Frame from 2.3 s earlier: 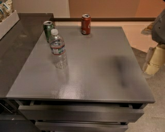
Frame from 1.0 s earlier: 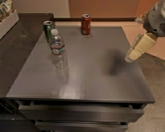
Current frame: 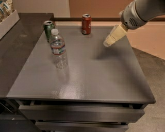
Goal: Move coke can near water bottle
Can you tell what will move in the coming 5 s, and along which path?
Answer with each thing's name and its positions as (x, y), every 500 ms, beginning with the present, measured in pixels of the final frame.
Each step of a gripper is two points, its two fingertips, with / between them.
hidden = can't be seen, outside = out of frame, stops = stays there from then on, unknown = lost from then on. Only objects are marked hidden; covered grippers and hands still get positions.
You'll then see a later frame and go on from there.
robot gripper: (106, 44)/(120, 14) (98, 40)/(113, 14) (93, 35)/(108, 14) (89, 33)/(102, 17) (87, 31)/(97, 18) (85, 30)/(93, 20) (83, 30)/(90, 20) (81, 29)/(87, 20) (80, 28)/(86, 20) (80, 27)/(85, 20) (81, 26)/(85, 20)

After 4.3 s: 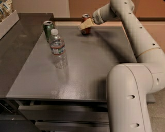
red coke can: (86, 24) (86, 24) (86, 23) (86, 22) (85, 24) (84, 30) (81, 38) (78, 44) (76, 47) (74, 50) (73, 52)
robot gripper: (80, 28)/(85, 20) (81, 26)/(85, 20) (82, 25)/(86, 19) (83, 23)/(86, 19) (83, 26)/(86, 21) (82, 33)/(85, 26) (80, 41)/(83, 33) (77, 48)/(80, 38) (75, 51)/(78, 40) (73, 53)/(76, 42) (72, 55)/(76, 44)

